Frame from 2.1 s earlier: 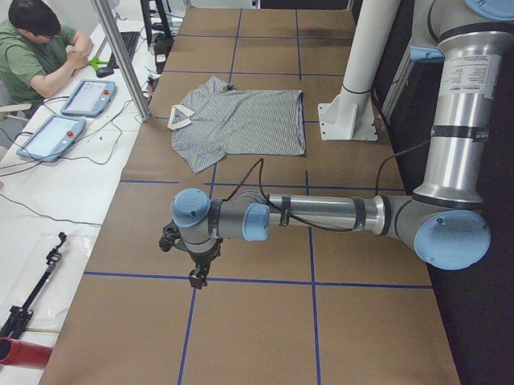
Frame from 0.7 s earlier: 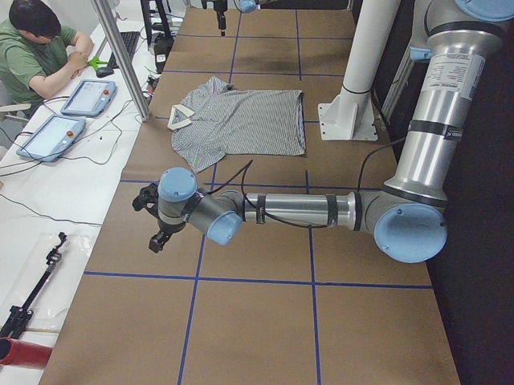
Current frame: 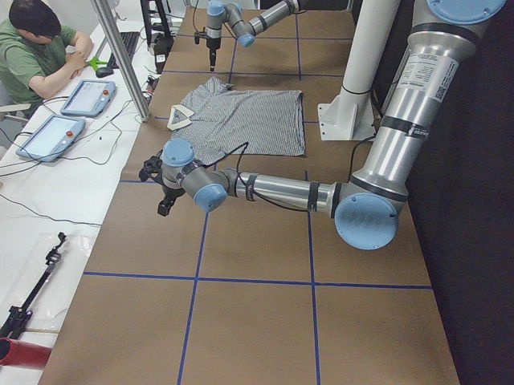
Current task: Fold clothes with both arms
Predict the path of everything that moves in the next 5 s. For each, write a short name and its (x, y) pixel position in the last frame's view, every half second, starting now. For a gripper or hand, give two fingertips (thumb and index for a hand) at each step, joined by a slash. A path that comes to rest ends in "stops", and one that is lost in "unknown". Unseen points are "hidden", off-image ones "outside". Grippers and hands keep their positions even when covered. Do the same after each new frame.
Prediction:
robot's left gripper: (166, 212)/(180, 193) (163, 210)/(176, 191) (163, 209)/(176, 190) (163, 209)/(176, 190) (164, 210)/(177, 191) (165, 213)/(178, 194) (165, 215)/(178, 195) (165, 213)/(178, 193) (179, 187)/(185, 168) (196, 170)/(197, 153) (199, 173)/(200, 157)
robot's right gripper: (213, 72)/(212, 65) (215, 80)/(215, 72) (216, 82)/(215, 75) (214, 80)/(214, 80) (214, 80)/(214, 80) (212, 87)/(212, 86) (207, 95)/(207, 95) (205, 98)/(205, 92) (210, 92)/(212, 82) (218, 69)/(220, 60) (221, 62)/(222, 54)

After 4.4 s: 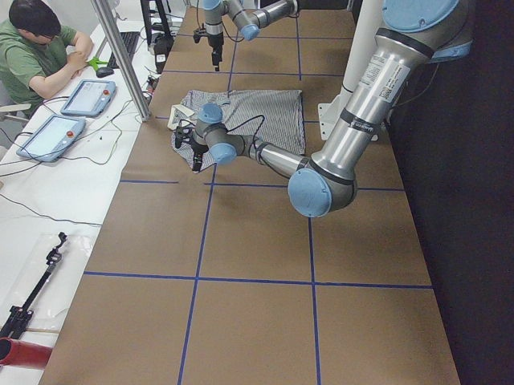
robot's left gripper: (194, 171)/(195, 153) (199, 172)/(200, 156) (197, 176)/(198, 160) (196, 176)/(196, 162) (196, 174)/(196, 166) (197, 166)/(197, 164) (201, 141)/(201, 141) (202, 125)/(202, 125) (202, 126)/(202, 122) (208, 125)/(209, 111) (226, 130)/(227, 114)
robot's right gripper: (218, 72)/(220, 63) (220, 62)/(221, 54) (221, 63)/(222, 55) (222, 63)/(222, 55) (222, 63)/(222, 55) (222, 63)/(223, 55) (222, 63)/(223, 55) (223, 63)/(224, 55) (223, 63)/(224, 55) (228, 65)/(229, 56) (257, 73)/(259, 66)

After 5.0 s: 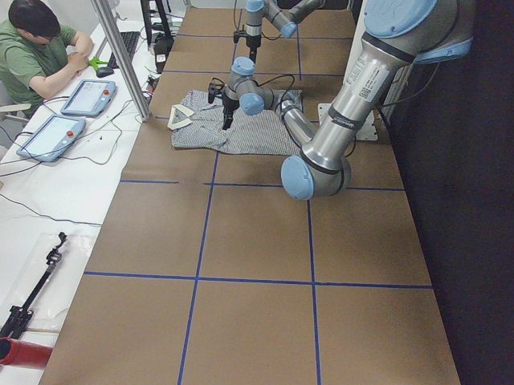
robot's left gripper: (225, 130)/(226, 114) (233, 129)/(235, 114) (234, 130)/(236, 115) (235, 130)/(236, 114) (235, 129)/(236, 114) (235, 130)/(236, 114) (235, 129)/(236, 114) (235, 129)/(237, 114) (237, 130)/(238, 114) (257, 138)/(255, 122) (290, 149)/(283, 135)
robot's right gripper: (256, 73)/(257, 66) (288, 87)/(291, 79) (299, 94)/(302, 85) (299, 95)/(302, 87) (297, 96)/(301, 87) (297, 96)/(300, 88) (298, 96)/(300, 90) (299, 95)/(301, 92) (299, 94)/(299, 93) (296, 90)/(296, 89) (295, 88)/(295, 88)

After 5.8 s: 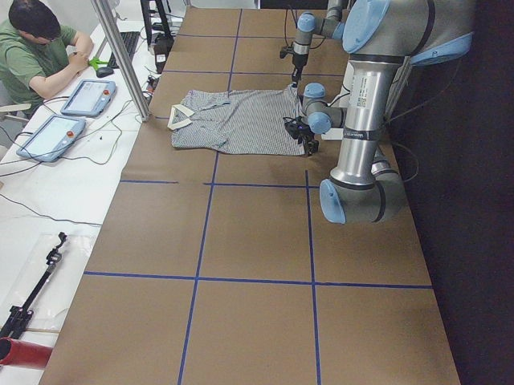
striped polo shirt: (239, 122) (239, 122) (239, 122) (239, 122) (239, 122) (239, 122) (242, 120) (249, 118) (257, 116) (266, 118) (257, 118)
robot's left gripper: (309, 156)/(300, 144) (308, 155)/(299, 145) (306, 156)/(298, 146) (306, 157)/(298, 148) (303, 154)/(301, 152) (302, 152)/(302, 151) (303, 151)/(303, 151) (305, 138)/(305, 138) (317, 130)/(317, 130) (330, 122)/(330, 122) (295, 119)/(295, 118)
robot's right gripper: (295, 88)/(295, 88) (295, 88)/(295, 88) (294, 88)/(295, 87) (294, 88)/(295, 87) (294, 87)/(294, 87) (293, 85)/(293, 85) (291, 81)/(291, 81) (292, 75)/(293, 75) (309, 66)/(309, 66) (312, 63)/(313, 63) (283, 58)/(283, 58)

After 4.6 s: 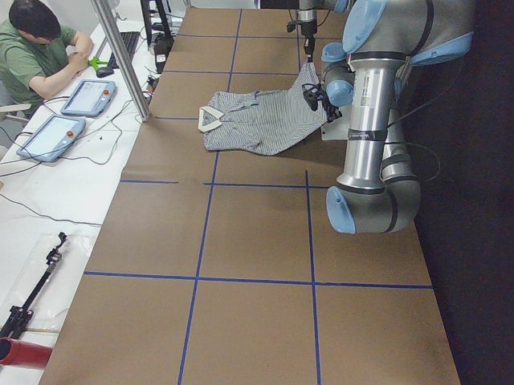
striped polo shirt: (267, 118) (256, 118) (245, 118) (238, 119) (238, 122) stops
robot's left gripper: (329, 122)/(328, 121) (291, 119)/(291, 119) (254, 124)/(253, 124) (228, 136)/(228, 135) (222, 148)/(222, 148) (220, 146)/(220, 146) (219, 145)/(218, 143) (221, 147)/(216, 131) (224, 141)/(219, 124) stops
robot's right gripper: (310, 63)/(311, 62) (278, 58)/(278, 58) (247, 62)/(247, 62) (228, 72)/(228, 72) (220, 81)/(221, 81) (218, 83)/(218, 83) (219, 85)/(220, 84) (219, 83)/(224, 80) (243, 80)/(248, 76) (260, 92)/(263, 86) (264, 95)/(266, 89)

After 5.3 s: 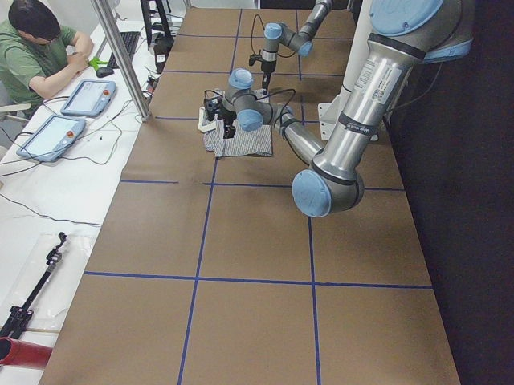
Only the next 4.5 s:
striped polo shirt: (238, 124) (249, 116) (260, 108) (271, 100) stops
human hand on the right: (72, 54)/(75, 59) (72, 54)/(75, 59) (72, 54)/(75, 59) (72, 54)/(75, 59) (72, 54)/(75, 59) (72, 54)/(75, 59) (68, 47)/(70, 50) (54, 27)/(56, 23) (45, 7)/(45, 1) (47, 7)/(43, 1)
robot's left gripper: (225, 138)/(220, 121) (225, 138)/(220, 121) (226, 136)/(221, 119) (232, 135)/(227, 118) (273, 128)/(266, 114) (296, 130)/(286, 118) (298, 133)/(288, 122) (299, 134)/(291, 124) (296, 131)/(294, 129) (292, 129)/(292, 129)
robot's right gripper: (264, 95)/(266, 92) (266, 91)/(266, 90) (289, 80)/(289, 80) (307, 73)/(307, 72) (297, 71)/(300, 65) (281, 65)/(285, 61) (278, 64)/(282, 60) stops

